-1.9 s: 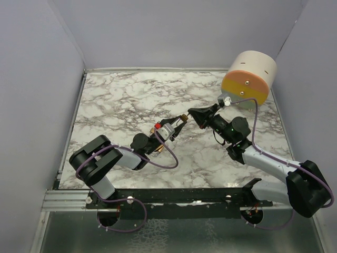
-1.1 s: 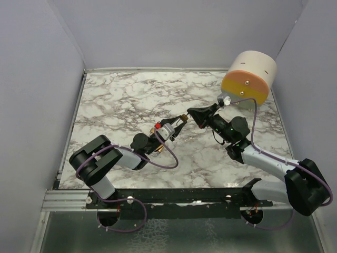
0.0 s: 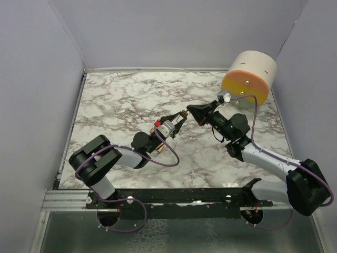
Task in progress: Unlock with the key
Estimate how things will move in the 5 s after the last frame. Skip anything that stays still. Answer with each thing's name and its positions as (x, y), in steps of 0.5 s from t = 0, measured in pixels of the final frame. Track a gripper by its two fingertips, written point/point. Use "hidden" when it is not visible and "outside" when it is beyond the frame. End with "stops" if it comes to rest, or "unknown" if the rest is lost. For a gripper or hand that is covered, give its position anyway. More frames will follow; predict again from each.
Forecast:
small brass padlock: (182, 115) (181, 113) (183, 116) (182, 116) (184, 113) (183, 108) hidden hidden hidden hidden hidden
small silver key: (187, 110) (187, 109) (186, 110) (185, 111) (186, 108) (185, 104) hidden hidden hidden hidden hidden
robot's left gripper: (183, 113)/(186, 116) (182, 110)/(186, 114) (184, 114)/(187, 118) (183, 115)/(186, 118) (184, 110)/(187, 113) (184, 107)/(188, 110) (179, 106)/(183, 107) (178, 108)/(182, 109) (178, 108)/(182, 109) (168, 104)/(172, 104) (175, 98)/(179, 98)
robot's right gripper: (187, 106)/(188, 106) (187, 106)/(187, 106) (186, 107)/(187, 107) (185, 108)/(185, 108) (185, 105)/(186, 104) (184, 102)/(184, 102) (179, 100)/(180, 100) (179, 102)/(180, 102) (179, 103)/(180, 103) (182, 100)/(196, 102) (182, 107)/(197, 108)

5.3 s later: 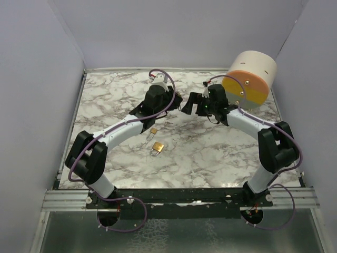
small brass padlock: (179, 99) (175, 99) (163, 102) (155, 104) (152, 105) (153, 105) hidden (153, 105) stops
small silver key: hidden (172, 91) hidden hidden hidden hidden hidden (151, 99) stops
robot's left gripper: (177, 99)/(181, 99) (176, 98)/(179, 97) (162, 96)/(166, 94) (151, 106)/(154, 105) (144, 104)/(157, 99) (140, 92)/(155, 87) (140, 114)/(155, 110) (139, 116)/(153, 112) stops
robot's right gripper: (182, 110)/(196, 112) (177, 108)/(190, 108) (183, 107)/(197, 109) (186, 105)/(200, 105) (186, 108)/(200, 107) (180, 123)/(193, 120) (171, 122)/(180, 118) (168, 125)/(175, 120) (164, 124)/(169, 120) (165, 124)/(166, 123) (165, 123)/(165, 123)

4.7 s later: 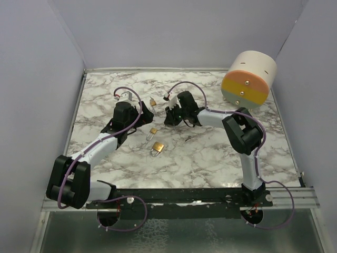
small silver key: (166, 125) (167, 125) (170, 121) (175, 114) (178, 107) (178, 106) (177, 108) stops
robot's left gripper: (138, 119)/(153, 115) (141, 117)/(155, 113) (145, 113)/(158, 110) (151, 112)/(163, 111) (161, 110)/(168, 109) (172, 109)/(174, 110) (175, 111)/(176, 112) (177, 110)/(177, 111) (178, 110)/(178, 110) stops
robot's right gripper: (165, 123)/(165, 122) (167, 124)/(167, 124) (170, 122)/(171, 121) (176, 112)/(177, 112) (180, 103)/(181, 103) (180, 104)/(181, 104) (179, 105)/(180, 105) stops

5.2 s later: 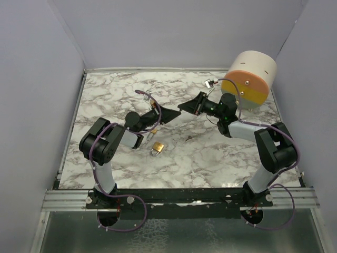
small brass padlock: (152, 133) (152, 133) (152, 133) (152, 133) (152, 133) (152, 133) hidden hidden hidden hidden (171, 116)
small silver key: (179, 109) (180, 109) (181, 109) (186, 110) (187, 112) (188, 112) (188, 113) stops
robot's left gripper: (180, 112)/(180, 112) (180, 112)/(180, 112) (175, 112)/(179, 113) (166, 107)/(175, 108) (154, 121)/(168, 119) (149, 123)/(165, 123) (145, 129)/(161, 130) (146, 131)/(160, 133) (149, 131)/(160, 132) (153, 131)/(157, 132) (160, 124)/(165, 125)
robot's right gripper: (178, 106)/(179, 106) (179, 106)/(179, 106) (180, 103)/(181, 103) (185, 105)/(185, 105) (186, 107)/(187, 107) (187, 108)/(187, 108) (187, 108)/(188, 108) stops

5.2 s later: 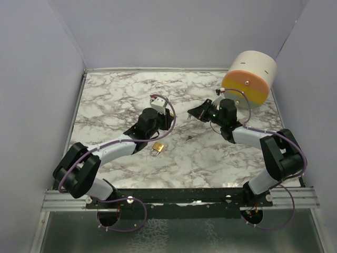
small brass padlock: (171, 116) (179, 118) (182, 116) (182, 114) stops
small silver key: (190, 115) (191, 109) (193, 104) (192, 104) (190, 106) stops
robot's left gripper: (168, 116)/(173, 117) (178, 117)/(183, 120) (181, 115)/(186, 118) (181, 113)/(185, 115) stops
robot's right gripper: (189, 111)/(189, 111) (191, 104)/(192, 104) (193, 98)/(194, 98) (193, 98)/(193, 99) (190, 100)/(190, 100) (189, 101)/(189, 101) (188, 102)/(188, 102) stops

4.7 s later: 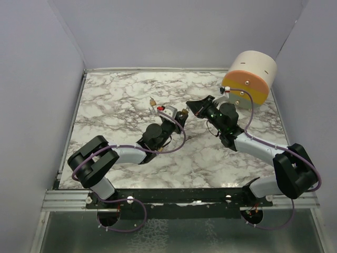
small brass padlock: (184, 113) (184, 113) (184, 112) (184, 111) (184, 111) hidden hidden hidden hidden (176, 112) (176, 112)
small silver key: (187, 108) (188, 108) (187, 107) (186, 106) (186, 106) hidden hidden hidden hidden (174, 106) (174, 106)
robot's left gripper: (182, 112)/(187, 114) (182, 112)/(186, 114) (183, 111)/(188, 113) (183, 110)/(188, 113) (183, 109)/(188, 112) (181, 108)/(186, 110) (179, 111)/(184, 112) (178, 113)/(183, 115) (177, 112)/(177, 112) (161, 109)/(171, 108) (153, 115)/(170, 114)
robot's right gripper: (187, 102)/(187, 102) (187, 103)/(188, 103) (187, 103)/(187, 103) (186, 103)/(186, 103) (186, 103)/(186, 103) (184, 103)/(185, 103) (182, 105)/(183, 105) (181, 107)/(182, 108) (184, 105)/(191, 109) (187, 106)/(196, 108) (192, 113)/(194, 113)

